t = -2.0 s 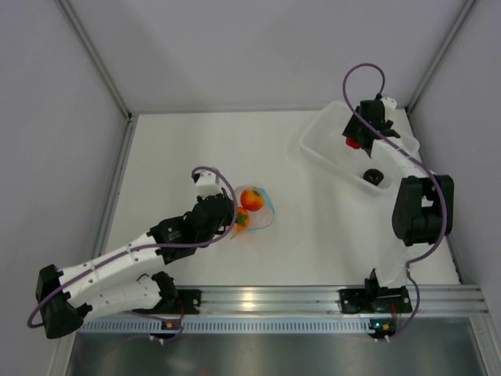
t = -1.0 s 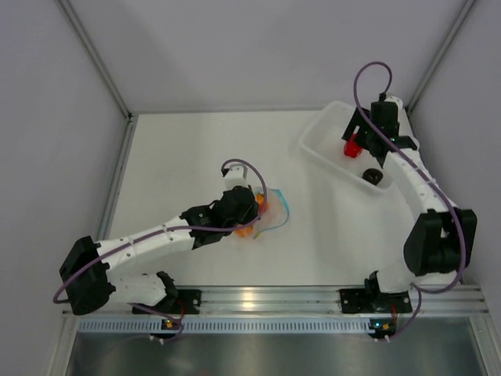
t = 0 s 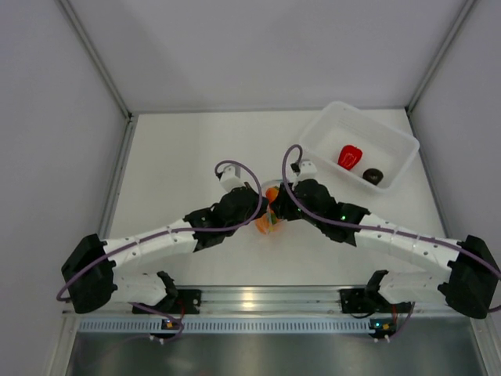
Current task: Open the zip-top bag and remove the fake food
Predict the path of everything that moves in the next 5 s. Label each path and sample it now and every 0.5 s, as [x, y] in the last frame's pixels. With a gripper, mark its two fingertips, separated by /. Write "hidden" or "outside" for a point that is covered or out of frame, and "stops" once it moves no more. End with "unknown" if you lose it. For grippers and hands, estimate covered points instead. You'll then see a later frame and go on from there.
clear zip-top bag with blue seal: [272, 209] [271, 211] [270, 211] [268, 211] [266, 210] [267, 213] [271, 212] [268, 213] [263, 210] [257, 206] [252, 209]
red-orange tomato: [276, 197] [273, 199] hidden hidden [258, 195] [259, 197] [263, 197] [265, 197] [270, 192] [334, 146] [368, 145]
orange persimmon with green leaves: [268, 221] [268, 222] [269, 221] [269, 220] [270, 219] [271, 225] [276, 222] [271, 222] [268, 222] [265, 220] [253, 223]
robot's left gripper: [267, 200]/[267, 200] [268, 204]/[268, 204] [265, 206]/[265, 206] [262, 204]/[262, 204] [253, 203]/[253, 203] [252, 204]/[252, 204] [252, 205]/[252, 205] [249, 206]/[249, 206] [244, 207]/[244, 207] [238, 211]/[238, 211] [235, 209]/[235, 209]
robot's right gripper: [271, 205]/[280, 203] [268, 199]/[280, 197] [269, 191]/[281, 187] [250, 183]/[265, 177] [247, 192]/[266, 184] [253, 198]/[271, 191] [253, 194]/[273, 187] [249, 190]/[268, 184] [247, 189]/[265, 182] [325, 128]/[343, 135] [363, 132]/[380, 144]

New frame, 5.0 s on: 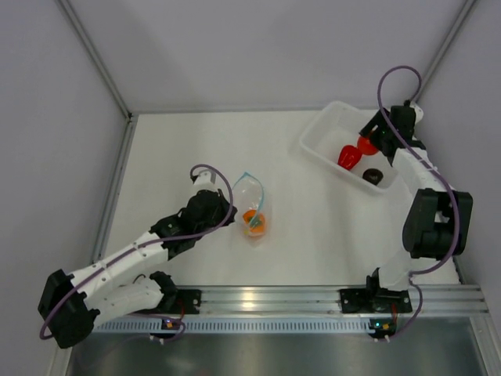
clear zip-top bag with blue seal: [252, 209] [248, 211] [247, 212] [244, 209] [242, 207] [242, 212] [235, 217] [227, 222] [237, 224] [258, 224] [258, 221]
red-orange tomato: [368, 144] [371, 154] hidden [372, 154] [371, 156] [370, 155] [375, 157] [383, 162] stops
orange persimmon with green leaves: [254, 222] [248, 228] [246, 229] [240, 223] [239, 221] [239, 226] [228, 229] [222, 226] [233, 222] [269, 217] [268, 216]
robot's left gripper: [235, 209]/[235, 209] [232, 213]/[232, 213] [233, 212]/[233, 212] [232, 206]/[232, 206] [232, 205]/[232, 205] [235, 207]/[235, 207] [231, 209]/[231, 209] [227, 212]/[227, 212] [249, 210]/[249, 210] [263, 215]/[263, 215] [256, 209]/[256, 209]
robot's right gripper: [363, 132]/[380, 144] [363, 138]/[385, 151] [345, 131]/[373, 141] [298, 164]/[317, 167] [249, 201]/[257, 198] [244, 211]/[251, 209] [235, 218]/[242, 217] [226, 224]/[239, 223] [243, 225]/[256, 225] [267, 221]/[283, 221] [258, 214]/[278, 208]

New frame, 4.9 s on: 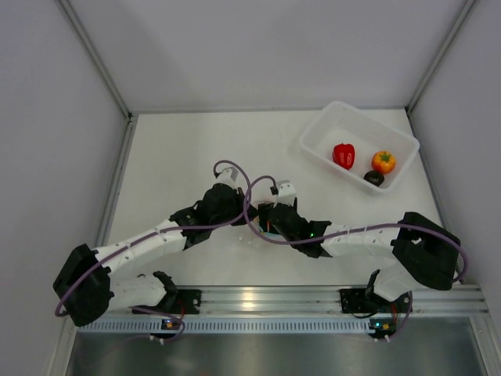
clear zip-top bag with blue seal: [258, 223] [256, 216] [253, 211] [254, 211] [257, 213] [255, 214] [254, 215] [254, 211] [254, 211] [253, 213] [238, 197]
orange persimmon with green leaves: [270, 220] [261, 204] [254, 197] [254, 198] [259, 200] [260, 197] [261, 193] [302, 153] [342, 140] [364, 145] [360, 148]
robot's left gripper: [257, 212]/[257, 212] [254, 210]/[254, 210] [249, 207]/[249, 207] [245, 208]/[245, 208] [246, 205]/[246, 205] [241, 208]/[241, 208] [242, 208]/[242, 208] [237, 209]/[237, 209] [235, 206]/[235, 206] [233, 208]/[233, 208] [222, 199]/[222, 199]
robot's right gripper: [259, 218]/[278, 214] [256, 207]/[276, 197] [249, 198]/[268, 187] [245, 200]/[262, 190] [249, 200]/[269, 192] [250, 225]/[267, 213] [251, 221]/[267, 208] [281, 168]/[301, 163] [357, 148]/[379, 157] [352, 142]/[374, 149] [352, 141]/[378, 151]

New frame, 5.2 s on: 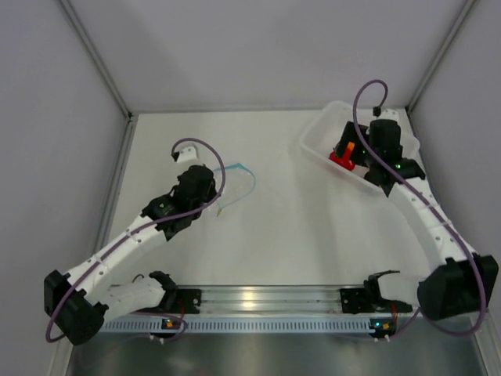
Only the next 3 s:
clear zip-top bag with blue seal: [230, 188] [212, 174] [215, 186] stops
robot's left gripper: [211, 184]/[211, 184] [195, 171]/[195, 171] [201, 175]/[224, 171] [169, 181]/[197, 173] [138, 200]/[169, 194] [135, 205]/[166, 198] [130, 207]/[160, 198]
robot's right gripper: [337, 148]/[365, 155] [329, 188]/[355, 187] [337, 194]/[364, 194] [351, 192]/[381, 192] [362, 193]/[395, 192] stops

